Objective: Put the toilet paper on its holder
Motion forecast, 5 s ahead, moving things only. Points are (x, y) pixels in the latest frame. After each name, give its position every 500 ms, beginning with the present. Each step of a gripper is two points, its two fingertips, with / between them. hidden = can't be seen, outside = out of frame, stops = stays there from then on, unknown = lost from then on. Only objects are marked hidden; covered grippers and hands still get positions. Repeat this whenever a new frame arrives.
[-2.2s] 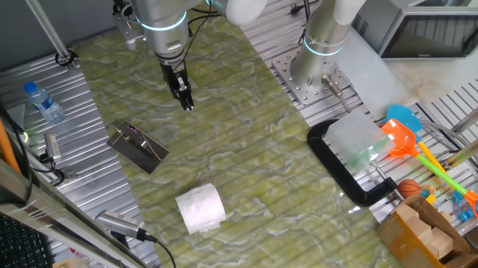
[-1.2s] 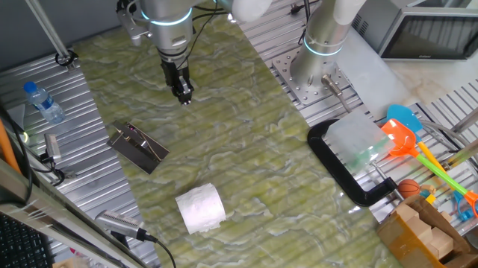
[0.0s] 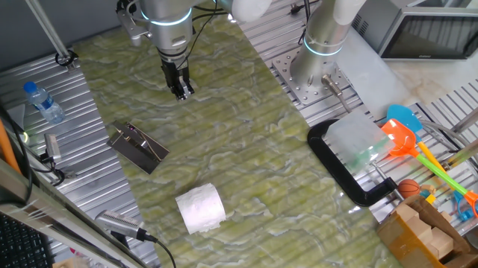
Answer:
gripper: (181, 99)/(181, 99) (181, 99)/(181, 99) (181, 100)/(181, 100) (181, 100)/(181, 100) (181, 100)/(181, 100) (181, 100)/(181, 100) (181, 99)/(181, 99) (180, 100)/(180, 100) (180, 102)/(180, 102) (178, 108)/(178, 108) (177, 114)/(177, 114)

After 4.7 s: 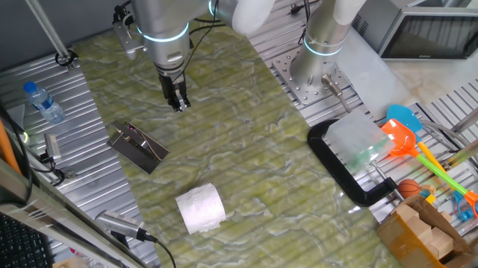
microwave door: (433, 34) (432, 32) (426, 22) stops
gripper: (178, 111)/(178, 111) (178, 115)/(178, 115) (180, 119)/(180, 119) (182, 122)/(182, 122) (182, 121)/(182, 121) (180, 123)/(180, 123) (183, 121)/(183, 121) (176, 131)/(176, 131) (166, 152)/(166, 152) (160, 167)/(160, 167) (160, 171)/(160, 171)

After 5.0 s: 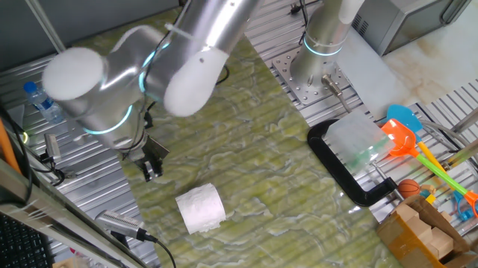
gripper: (160, 171)/(160, 171) (157, 173)/(157, 173) (165, 168)/(165, 168) (157, 173)/(157, 173) (159, 171)/(159, 171) (161, 170)/(161, 170) (155, 173)/(155, 173) (170, 173)/(170, 173) (161, 193)/(161, 193) (151, 206)/(151, 206) (176, 196)/(176, 196)

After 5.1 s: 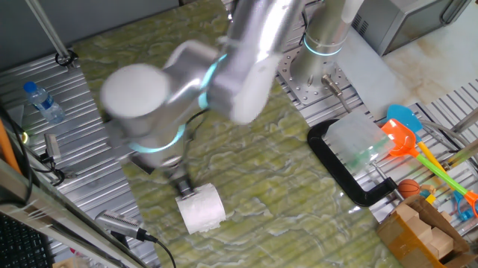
gripper: (184, 191)/(184, 191) (195, 190)/(195, 190) (165, 204)/(165, 204) (166, 204)/(166, 204) (188, 192)/(188, 192) (172, 201)/(172, 201) (171, 201)/(171, 201) (182, 195)/(182, 195) (173, 201)/(173, 201) (179, 197)/(179, 197) (178, 198)/(178, 197)

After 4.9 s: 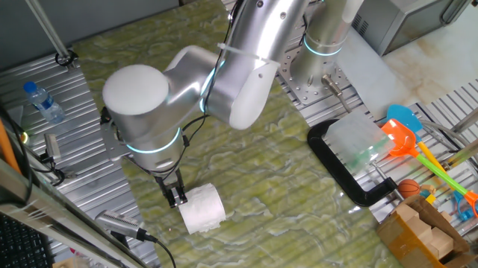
gripper: (177, 199)/(177, 199) (181, 206)/(179, 199) (190, 211)/(185, 198) (197, 213)/(189, 191) (203, 222)/(193, 189) stops

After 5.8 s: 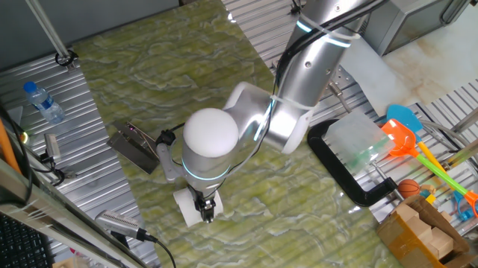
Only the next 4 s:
white toilet paper roll: (198, 203) (198, 199) (198, 194) (198, 187) (197, 182) (194, 183) (190, 185) (185, 187) (183, 189)
gripper: (205, 215)/(194, 186) (204, 208)/(196, 187) (205, 206)/(197, 185) (204, 191)/(196, 170) (206, 188)/(192, 170) (208, 183)/(187, 172) (201, 181)/(177, 178) (196, 179)/(171, 182) (193, 178)/(169, 185)

